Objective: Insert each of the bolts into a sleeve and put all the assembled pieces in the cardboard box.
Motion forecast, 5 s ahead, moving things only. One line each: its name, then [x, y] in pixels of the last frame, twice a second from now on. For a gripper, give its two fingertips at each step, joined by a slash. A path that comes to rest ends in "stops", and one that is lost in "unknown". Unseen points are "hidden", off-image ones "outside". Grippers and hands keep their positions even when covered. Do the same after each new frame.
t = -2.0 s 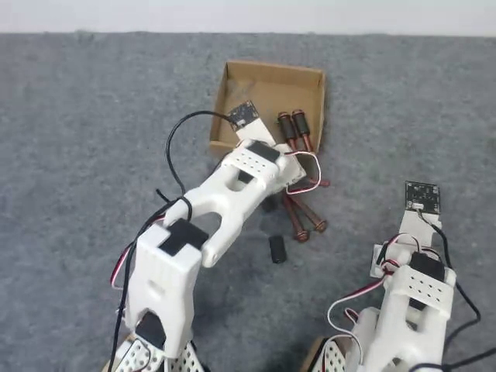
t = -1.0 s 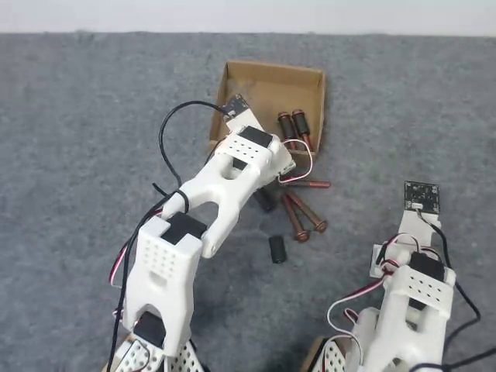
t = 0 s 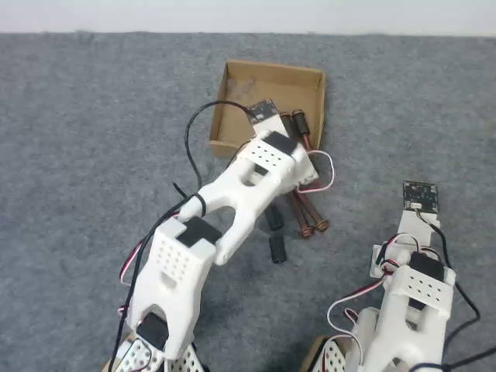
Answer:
copper bolt: [298, 177] [263, 178] [227, 179] [200, 190] [201, 195] [201, 195] [201, 194] [177, 194] [162, 207] [147, 219] [147, 218]
copper bolt: [310, 208] [303, 212] [295, 216] stops
copper bolt: [299, 213] [294, 218] [288, 223] stops
black sleeve: hidden hidden hidden hidden hidden hidden hidden hidden hidden [327, 162] [312, 164]
black sleeve: [273, 216] [270, 219] [266, 222] stops
left gripper: [285, 180]/[295, 170] [254, 180]/[263, 173] [222, 181]/[232, 175] [195, 188]/[206, 187] [195, 191]/[210, 192] [196, 188]/[213, 188] [196, 187]/[207, 186] [171, 188]/[181, 184] [155, 201]/[166, 197] [140, 214]/[150, 209] [140, 213]/[150, 208]
right gripper: [384, 253]/[400, 257] [384, 253]/[400, 257] [384, 253]/[400, 257] [384, 254]/[399, 258] [384, 254]/[399, 258] [384, 254]/[399, 258] [384, 254]/[399, 258] [384, 254]/[399, 258] [351, 210]/[367, 210] [319, 166]/[336, 162] [304, 168]/[321, 164]

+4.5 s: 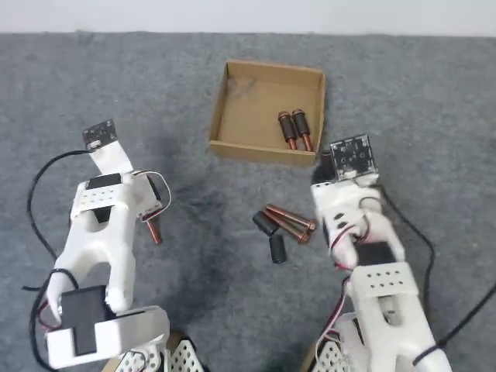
copper bolt: [147, 219] [147, 218] [147, 217] [147, 215] [180, 165] [212, 114] [250, 105] [267, 123] [267, 138] [266, 152] [268, 164]
black sleeve: [327, 162] [312, 164] [298, 166] [283, 168] [279, 170] [276, 172] [274, 173] [274, 173] hidden hidden hidden
left gripper: [140, 214]/[150, 209] [140, 213]/[150, 208] [140, 212]/[150, 207] [139, 211]/[150, 206] [173, 162]/[185, 158] [207, 113]/[221, 110] [243, 105]/[260, 104] [260, 123]/[276, 123] [260, 138]/[276, 139] [259, 152]/[275, 153] [260, 159]/[282, 165]
right gripper: [319, 166]/[336, 162] [304, 168]/[321, 164] [289, 170]/[307, 165] [274, 172]/[292, 167] [270, 174]/[289, 168] [266, 175]/[285, 170] [265, 176]/[284, 170] [265, 176]/[284, 170] [264, 177]/[282, 171] stops

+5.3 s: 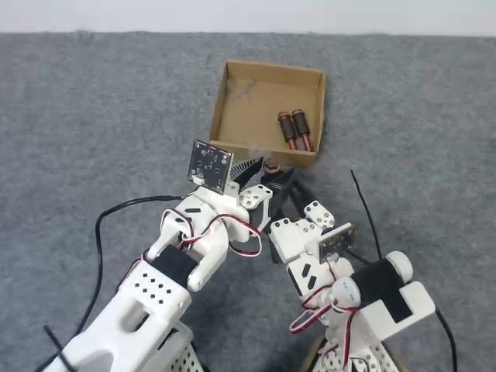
copper bolt: [271, 170] [274, 172] [274, 172] [277, 171] [279, 170] [295, 140] [271, 110] [262, 110] hidden hidden [275, 133]
black sleeve: [271, 176] hidden [274, 177] [277, 177] [279, 176] [294, 148] [270, 112] [262, 107] hidden hidden hidden
left gripper: [263, 157]/[295, 170] [252, 149]/[284, 159] [164, 146]/[201, 144] [138, 173]/[171, 165] [130, 200]/[160, 190] [131, 202]/[138, 202] [137, 202]/[142, 201] stops
right gripper: [263, 177]/[282, 172] [265, 178]/[284, 173] [265, 178]/[284, 173] [268, 177]/[287, 172] [270, 177]/[288, 171] [284, 150]/[304, 146] [263, 114]/[280, 110] [254, 111]/[271, 106] [260, 120]/[276, 116] [266, 132]/[283, 126] [267, 130]/[288, 124]

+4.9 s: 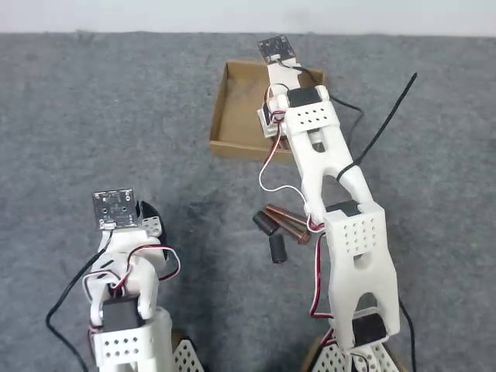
right gripper: [266, 130]/[287, 124] [271, 129]/[291, 123] [284, 170]/[304, 164] [295, 213]/[314, 206] [295, 249]/[314, 240] [278, 245]/[297, 234] [275, 244]/[296, 236] [269, 247]/[291, 239] [268, 250]/[288, 243] [269, 251]/[286, 245] [275, 249]/[291, 243]

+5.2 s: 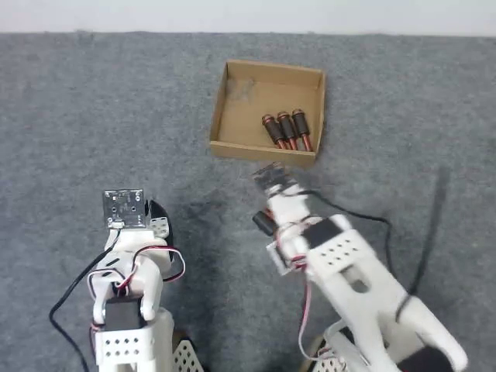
black sleeve: hidden [346, 219] [385, 233] [393, 236] stops
left gripper: [146, 200]/[152, 200] [146, 200]/[152, 200] [146, 203]/[151, 203] [155, 200]/[160, 200] [189, 193]/[195, 196] [237, 198]/[239, 207] [270, 203]/[270, 216] [281, 208]/[281, 223] [283, 207]/[285, 222] [283, 205]/[288, 219] [282, 203]/[290, 216]
right gripper: [279, 248]/[295, 241] [338, 222]/[354, 222] [377, 233]/[393, 236] [386, 236]/[401, 240] stops

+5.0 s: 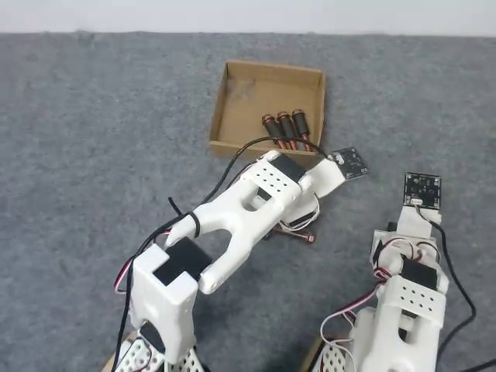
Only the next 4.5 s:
copper bolt: hidden hidden hidden hidden hidden [246, 177] [183, 189] hidden hidden hidden
black sleeve: [391, 235] [391, 235] [391, 235] [391, 235] [391, 234] [391, 232] [390, 232] [385, 231] [368, 206] [346, 157]
left gripper: [282, 203]/[290, 216] [288, 199]/[295, 210] [290, 188]/[296, 197] [281, 167]/[289, 174] [265, 162]/[275, 168] [245, 167]/[255, 173] [179, 181]/[190, 183] [142, 207]/[153, 207] [131, 220]/[142, 218] [120, 207]/[130, 205]
right gripper: [383, 235]/[398, 238] [383, 235]/[398, 238] [383, 235]/[398, 238] [383, 235]/[398, 238] [383, 234]/[399, 237] [384, 233]/[399, 236] [382, 233]/[397, 236] [378, 232]/[393, 235] [360, 208]/[377, 208] [337, 160]/[355, 157]

